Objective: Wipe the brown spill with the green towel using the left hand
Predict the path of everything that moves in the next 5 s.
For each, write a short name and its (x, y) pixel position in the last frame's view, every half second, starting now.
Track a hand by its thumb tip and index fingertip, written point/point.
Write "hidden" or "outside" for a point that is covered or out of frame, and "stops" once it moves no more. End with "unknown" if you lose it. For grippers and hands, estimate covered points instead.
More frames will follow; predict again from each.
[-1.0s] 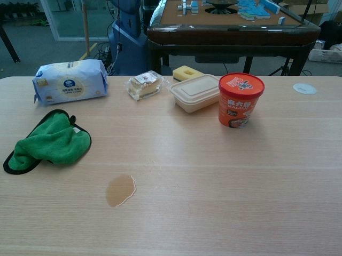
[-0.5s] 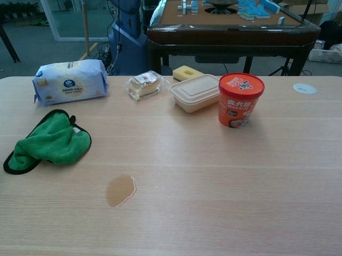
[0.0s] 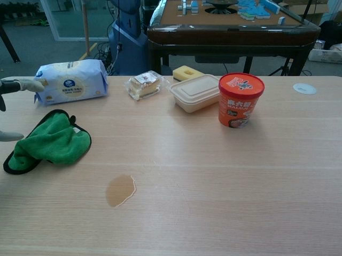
green towel with black trim: (51, 142) (51, 142) (51, 143) (51, 147) (52, 155) (64, 175) (91, 207) (92, 193) (83, 177) (114, 207) (106, 198)
left robot hand: (24, 137)/(44, 89) (46, 145)/(63, 105) (51, 151)/(67, 116) (57, 154)/(68, 124) (67, 159)/(65, 139) (80, 179)/(79, 157) (107, 215)/(108, 187) (111, 198)/(111, 172) (102, 178)/(100, 155) (131, 217)/(133, 188) (121, 203)/(123, 177)

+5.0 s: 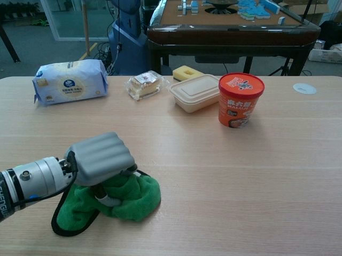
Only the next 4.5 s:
green towel with black trim: (106, 198) (88, 181) (102, 194) (121, 207) (103, 170) (78, 125) (86, 130) stops
left robot hand: (121, 203)/(123, 177) (101, 184)/(103, 161) (113, 200)/(118, 175) (131, 213)/(138, 187) (113, 168)/(116, 146) (80, 114)/(78, 89) (73, 105)/(82, 59) (64, 104)/(69, 55) outside outside

